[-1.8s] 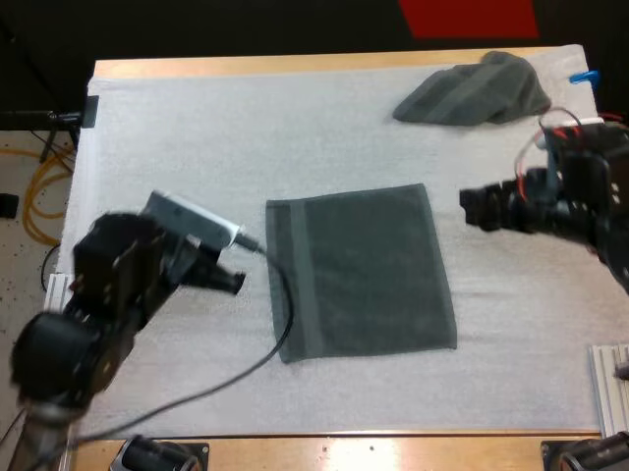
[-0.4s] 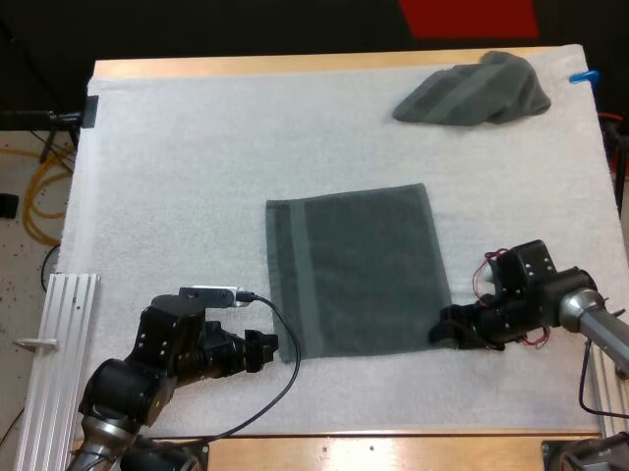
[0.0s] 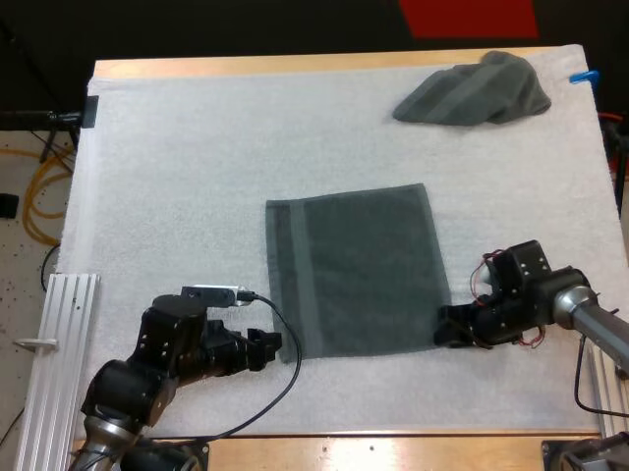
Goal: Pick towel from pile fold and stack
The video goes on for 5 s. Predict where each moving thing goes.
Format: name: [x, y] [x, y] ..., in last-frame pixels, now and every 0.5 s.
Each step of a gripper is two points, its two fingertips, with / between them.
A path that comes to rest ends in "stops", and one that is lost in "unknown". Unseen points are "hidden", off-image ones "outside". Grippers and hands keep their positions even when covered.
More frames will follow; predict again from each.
dark gray towel: [358, 273] [358, 273] [358, 273] [358, 273] [359, 278] [364, 291] [359, 263] [359, 259] stops
robot's left gripper: [247, 335]/[282, 331] [265, 345]/[294, 335] [278, 350]/[305, 335] [306, 343]/[327, 328] [320, 344]/[321, 343] [310, 368]/[311, 368] [284, 296]/[285, 296] [294, 272]/[294, 271] [293, 251]/[294, 251] [288, 250]/[299, 245] [269, 202]/[284, 207]
robot's right gripper: [440, 339]/[451, 338] [446, 339]/[447, 339] [446, 339]/[447, 339] [446, 339]/[447, 339] [450, 345]/[451, 345] [461, 348]/[462, 348] [431, 271]/[432, 272] [443, 253]/[444, 253] [445, 252]/[446, 252] [428, 214]/[455, 221] [426, 192]/[461, 183]

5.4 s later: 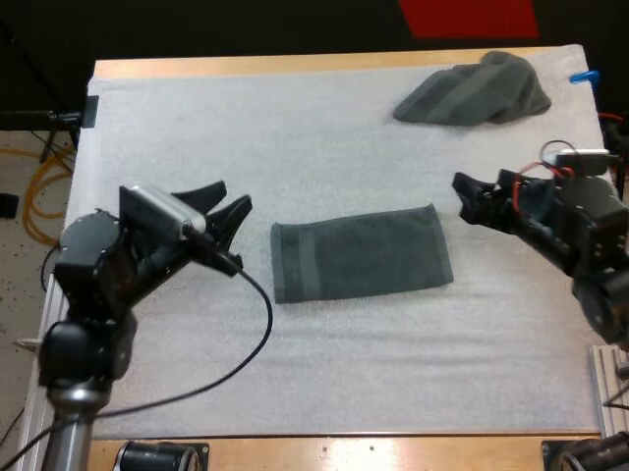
dark gray towel: [360, 256] [360, 256] [360, 256] [360, 256] [360, 256] [360, 256] [371, 258] [455, 250] [416, 258] [411, 259] [410, 259]
robot's left gripper: [229, 188]/[252, 200] [230, 254]/[252, 263] [239, 258]/[259, 267] [239, 258]/[259, 267] [239, 258]/[259, 267] [239, 258]/[259, 267] [239, 258]/[259, 267] [239, 258]/[259, 267] [239, 259]/[259, 267] [243, 262]/[262, 270] [243, 262]/[262, 270]
robot's right gripper: [457, 184]/[502, 167] [490, 228]/[539, 211] [463, 235]/[502, 226] [443, 229]/[473, 226] [427, 239]/[454, 237] [416, 248]/[438, 246] [447, 256]/[448, 256] [527, 230]/[527, 230] [423, 254]/[424, 253] [400, 256]/[401, 255] [372, 268]/[397, 259]

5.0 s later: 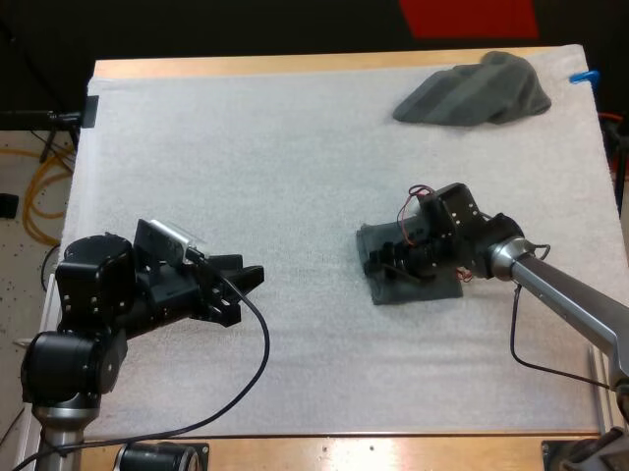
dark gray towel: [410, 259] [410, 259] [410, 259] [410, 259] [410, 259] [411, 259] [406, 259] [313, 261] [220, 263] [175, 265] [168, 267]
robot's left gripper: [243, 262]/[262, 270] [238, 251]/[265, 262] [262, 245]/[297, 246] [338, 243]/[376, 235] [360, 267]/[393, 247] [384, 278]/[417, 258] [404, 271]/[409, 268] [341, 260]/[342, 260] [191, 254]/[193, 253] [149, 259]/[151, 258] [113, 230]/[139, 226]
robot's right gripper: [372, 268]/[397, 259] [375, 249]/[401, 230] [430, 242]/[465, 212] [481, 292]/[521, 262] [501, 312]/[542, 282] [502, 316]/[543, 287] [503, 318]/[543, 289] [502, 318]/[543, 289] [479, 317]/[514, 286] [461, 310]/[493, 278] [460, 306]/[491, 273]

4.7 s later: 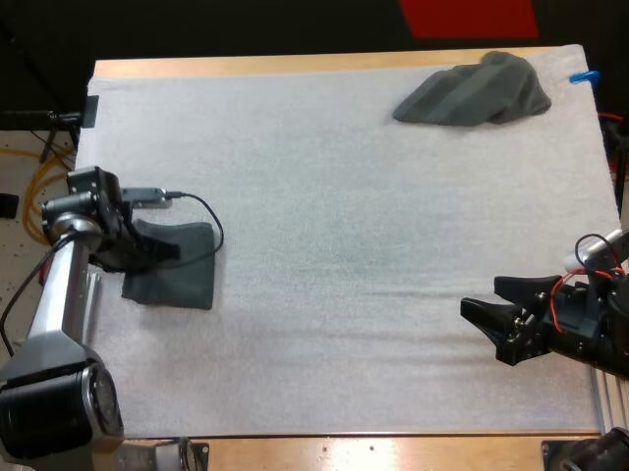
robot's left gripper: [136, 252]/[149, 249] [107, 212]/[135, 209] [174, 190]/[205, 193] [177, 192]/[209, 197] [112, 205]/[147, 207] [87, 296]/[125, 298] [88, 399]/[126, 401] [91, 410]/[127, 410] [124, 346]/[155, 346] [126, 332]/[157, 331] [126, 332]/[157, 331]
robot's right gripper: [460, 306]/[492, 274] [460, 306]/[491, 273] [458, 298]/[491, 272] [471, 263]/[510, 242] [563, 237]/[613, 226] [601, 280]/outside outside outside [595, 343]/outside [582, 329]/outside [587, 328]/outside

